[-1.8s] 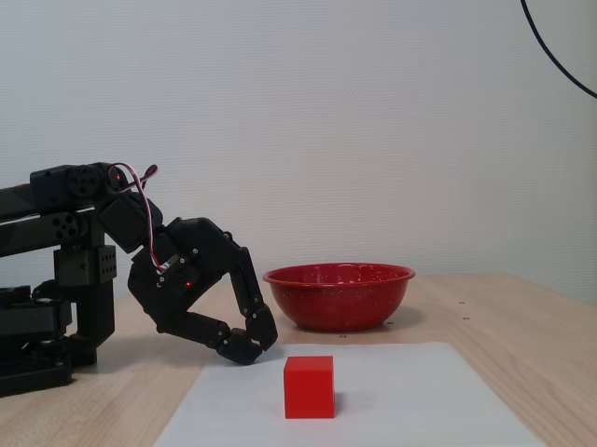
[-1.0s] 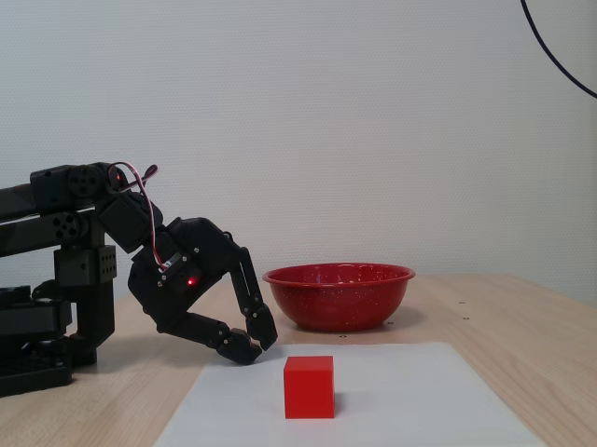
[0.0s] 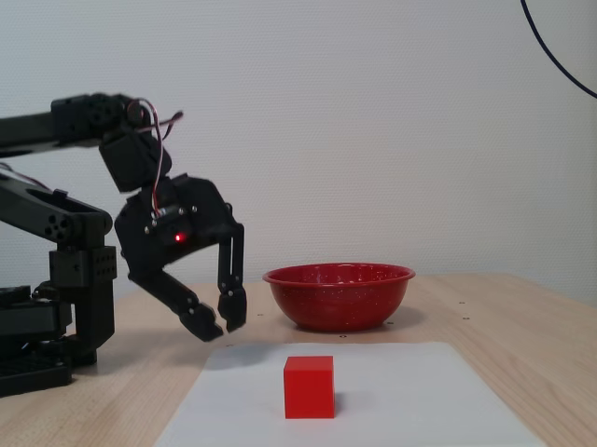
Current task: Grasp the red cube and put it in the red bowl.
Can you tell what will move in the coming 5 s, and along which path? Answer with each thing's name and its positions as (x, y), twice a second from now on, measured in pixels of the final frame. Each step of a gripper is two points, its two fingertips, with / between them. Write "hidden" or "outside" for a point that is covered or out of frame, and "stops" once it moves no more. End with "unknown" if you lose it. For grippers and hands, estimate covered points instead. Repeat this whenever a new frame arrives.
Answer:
red cube: (309, 387) (309, 387) (309, 387) (309, 387) (309, 387) (309, 387) (309, 387) (313, 387) (320, 350) (327, 312) (331, 274)
black robot gripper: (216, 336)/(234, 328) (225, 314)/(252, 305) (234, 291)/(269, 283) (238, 310)/(301, 299) (241, 338)/(337, 325) (256, 364)/(373, 350) (254, 382)/(374, 372) (279, 398)/(378, 389) (287, 359)/(372, 350) (295, 321)/(366, 310) (303, 283)/(359, 271)

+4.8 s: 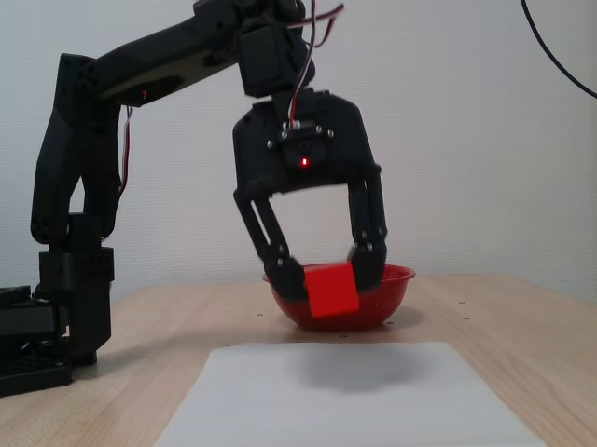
red cube: (331, 290) (330, 251) (330, 212) (320, 213) (319, 250) hidden hidden hidden hidden hidden hidden
black robot gripper: (300, 298)/(362, 287) (307, 261)/(354, 246) (313, 224)/(346, 205) (307, 225)/(334, 207) (305, 259)/(335, 247) (302, 254)/(332, 243) (301, 232)/(324, 222) (299, 209)/(316, 201) (296, 218)/(309, 209) (290, 274)/(304, 262) (280, 304)/(294, 292)

